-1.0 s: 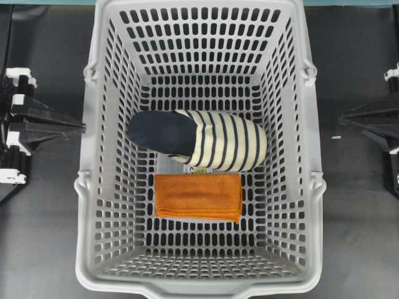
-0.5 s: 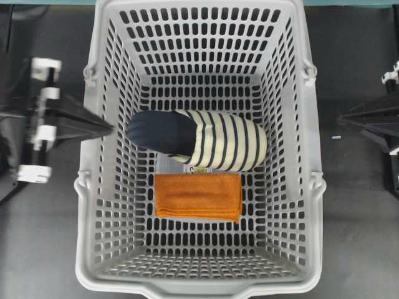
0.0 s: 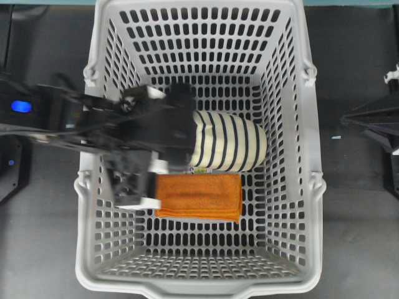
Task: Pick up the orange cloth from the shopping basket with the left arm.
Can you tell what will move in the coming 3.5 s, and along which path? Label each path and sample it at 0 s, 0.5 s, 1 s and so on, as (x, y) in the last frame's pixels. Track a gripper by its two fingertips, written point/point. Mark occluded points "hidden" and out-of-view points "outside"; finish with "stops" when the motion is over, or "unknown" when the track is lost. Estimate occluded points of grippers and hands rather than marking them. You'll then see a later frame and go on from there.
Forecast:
orange cloth: (198, 197) (198, 197) (198, 197) (198, 197) (198, 197) (199, 193) (195, 176) (198, 174)
robot's left gripper: (189, 157)/(189, 162) (214, 156)/(212, 199) (213, 168)/(213, 216) (205, 173)/(205, 218) (202, 190)/(202, 201) (213, 184)/(213, 196) (209, 160)/(209, 175) (214, 159)/(214, 174)

